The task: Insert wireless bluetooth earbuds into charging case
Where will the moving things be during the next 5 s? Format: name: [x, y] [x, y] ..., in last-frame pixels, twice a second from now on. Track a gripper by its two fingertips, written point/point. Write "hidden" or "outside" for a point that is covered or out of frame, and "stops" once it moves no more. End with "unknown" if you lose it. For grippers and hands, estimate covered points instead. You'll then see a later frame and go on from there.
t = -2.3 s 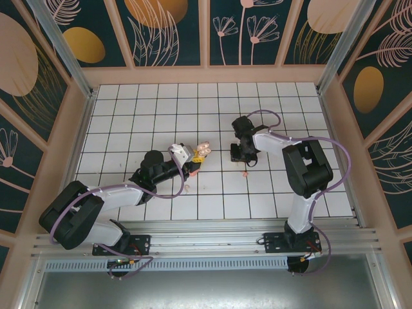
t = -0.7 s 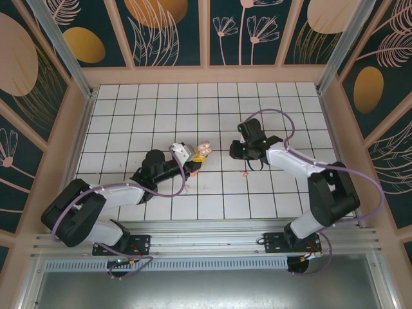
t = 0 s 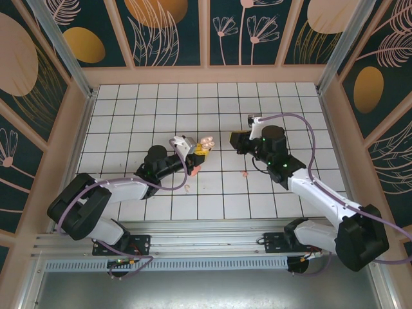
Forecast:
pale pink earbud: hidden [219, 133] [218, 133] [216, 134] [216, 136] [215, 140] [213, 142] stops
robot's right gripper: [229, 132]/[232, 132] [221, 132]/[224, 130] [216, 133]/[219, 131] [216, 133]/[219, 131] [216, 136]/[219, 134] [216, 139]/[220, 136] [215, 142]/[220, 137] [214, 141]/[222, 133] [219, 131]/[225, 126] [223, 131]/[228, 129] [219, 134]/[223, 131]

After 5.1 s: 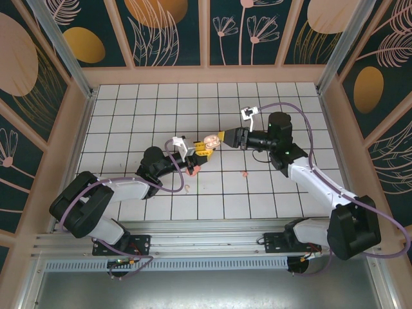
robot's right gripper: [218, 135]/[222, 132] [217, 137]/[220, 135] [218, 137]/[220, 135] [218, 137]/[220, 136] [218, 138]/[220, 136] [218, 138]/[220, 137] [218, 138]/[219, 137] [217, 138]/[219, 137] [215, 140]/[217, 139] stops

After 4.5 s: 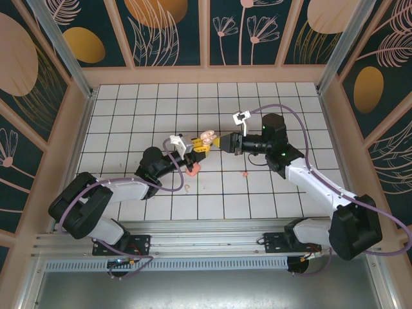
pale pink charging case: [207, 138] [208, 138] [209, 139] [209, 139] [208, 139] [204, 139] [183, 135] [163, 137] [157, 140] stops
pale pink earbud: [209, 140] [210, 141] [210, 141] [210, 141] [210, 142] [207, 140] [186, 135] [166, 136] [159, 138] stops
robot's left gripper: [207, 142]/[209, 145] [208, 142]/[210, 145] [208, 143]/[210, 146] [208, 143]/[210, 146] [208, 144]/[210, 147] [206, 143]/[208, 146] [181, 137]/[183, 138] [163, 141]/[165, 141] [157, 144]/[159, 143] stops
robot's right gripper: [213, 141]/[215, 139] [213, 141]/[214, 139] [218, 139]/[219, 137] [217, 140]/[218, 139] [214, 140]/[215, 139] [217, 139]/[219, 138] [209, 148]/[213, 146] [195, 170]/[202, 169] [184, 181]/[192, 179] [182, 187]/[190, 185] [183, 187]/[188, 186]

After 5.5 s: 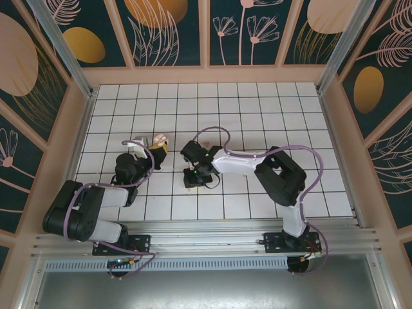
pale pink charging case: [160, 140] [175, 142] [189, 145] [194, 145] [193, 144] [193, 144] [193, 144] [192, 145] stops
pale pink earbud: [163, 140] [177, 143] [191, 146] [196, 147] [194, 147] [194, 147] [194, 147] [193, 148] stops
pale pink earbud: [189, 188] [193, 167] [197, 147] [196, 140] [193, 142] [192, 142] [192, 142] [192, 143] [192, 145] [191, 147] [192, 149]
robot's left gripper: [162, 145]/[164, 145] [177, 141]/[179, 142] [192, 148]/[194, 150] stops
robot's right gripper: [186, 185]/[189, 184] [195, 157]/[198, 156] [202, 136]/[205, 135] [195, 139]/[197, 137] [193, 142]/[195, 139] [193, 142]/[195, 139] [194, 141]/[196, 138] [193, 142]/[195, 139] [193, 144]/[195, 141] [193, 147]/[195, 144] [193, 149]/[196, 145]

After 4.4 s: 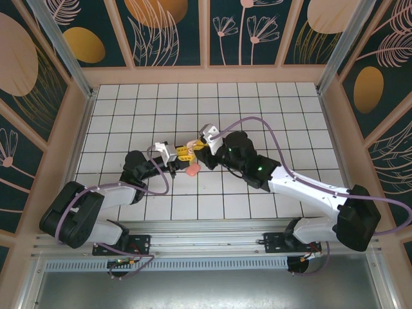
robot's right gripper: [193, 147]/[195, 143] [193, 148]/[196, 145] [193, 149]/[196, 145] [195, 152]/[197, 148] [195, 153]/[198, 150] [194, 151]/[197, 147] [193, 152]/[196, 149] [192, 154]/[194, 151] [190, 157]/[195, 149] [194, 150]/[200, 140] [196, 143]/[202, 131]

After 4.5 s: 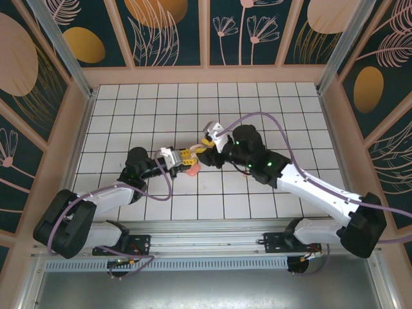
pale pink charging case: [195, 151] [196, 152] [197, 153] [198, 151] [203, 141] [207, 130] [213, 123] [229, 131] hidden [236, 133] [236, 133]
robot's left gripper: [195, 154]/[196, 157] [197, 155]/[198, 158] [198, 155]/[199, 159] [198, 150]/[199, 154] [199, 137]/[201, 139] [203, 126]/[205, 126] [212, 125]/[214, 125] [229, 133]/[231, 133] [238, 133]/[241, 133] [225, 133]/[234, 132] [201, 129]/[211, 129]
robot's right gripper: [195, 149]/[200, 140] [195, 143]/[201, 131] [193, 153]/[195, 143] [202, 155]/[206, 145] [217, 135]/[224, 129] [231, 128]/[240, 127] [242, 129]/[251, 129] [252, 128]/[261, 130] [259, 131]/[268, 134] [259, 130]/[267, 133] [243, 141]/[251, 143]

